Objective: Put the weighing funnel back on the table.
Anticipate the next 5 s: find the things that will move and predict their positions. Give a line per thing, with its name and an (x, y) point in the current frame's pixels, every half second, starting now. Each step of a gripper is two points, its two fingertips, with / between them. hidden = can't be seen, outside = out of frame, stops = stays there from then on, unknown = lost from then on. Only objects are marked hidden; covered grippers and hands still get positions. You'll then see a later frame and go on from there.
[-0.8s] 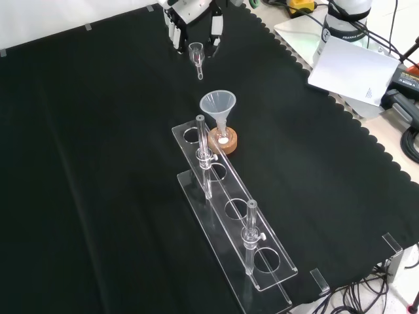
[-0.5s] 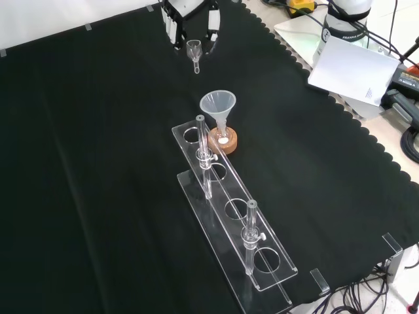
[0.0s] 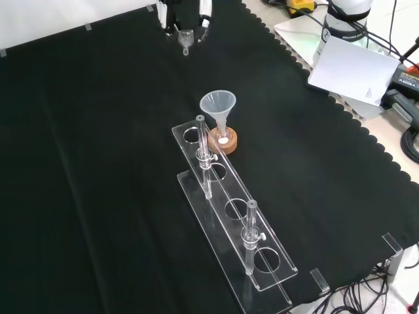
glass weighing funnel: (186, 40) (176, 36) (168, 37) (163, 57) (154, 80) (154, 96) (155, 104) (154, 108) (154, 113) (153, 116) (151, 117)
robot gripper: (174, 39)/(199, 41) (164, 35)/(190, 37) (156, 35)/(182, 38) (152, 55)/(176, 58) (143, 78)/(167, 80) (143, 94)/(165, 96) (144, 102)/(167, 104) (144, 106)/(166, 108) (143, 112)/(166, 113) (142, 115)/(165, 116) (133, 117)/(165, 115)

